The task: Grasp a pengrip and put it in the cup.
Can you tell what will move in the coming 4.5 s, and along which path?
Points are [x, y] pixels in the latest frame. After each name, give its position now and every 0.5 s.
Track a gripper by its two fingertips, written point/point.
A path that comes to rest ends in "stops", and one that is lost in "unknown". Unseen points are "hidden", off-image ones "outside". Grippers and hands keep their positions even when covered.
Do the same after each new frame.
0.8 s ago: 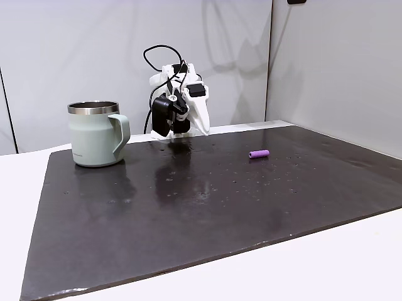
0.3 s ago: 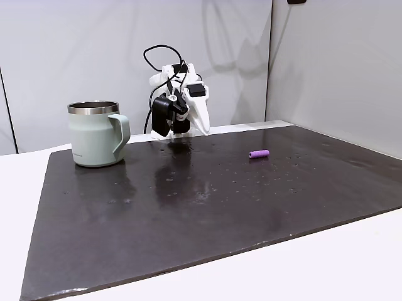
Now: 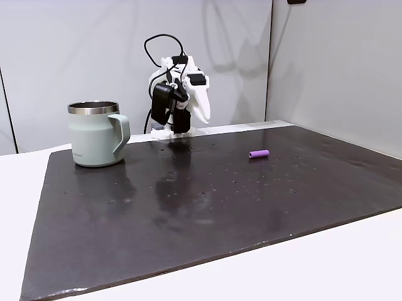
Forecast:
purple pen grip: [259, 154] [259, 154] [259, 154] [259, 154] [258, 153] [257, 152] [255, 151] [252, 105] [219, 63] [119, 55]
white robot gripper: [207, 124]/[205, 121] [222, 80]/[219, 78] [246, 91]/[239, 92] [264, 110]/[255, 110] [265, 141]/[257, 137] [261, 147]/[255, 143] [257, 153]/[254, 149] [254, 107]/[251, 104] [220, 63]/[217, 61] [116, 55]/[124, 53]

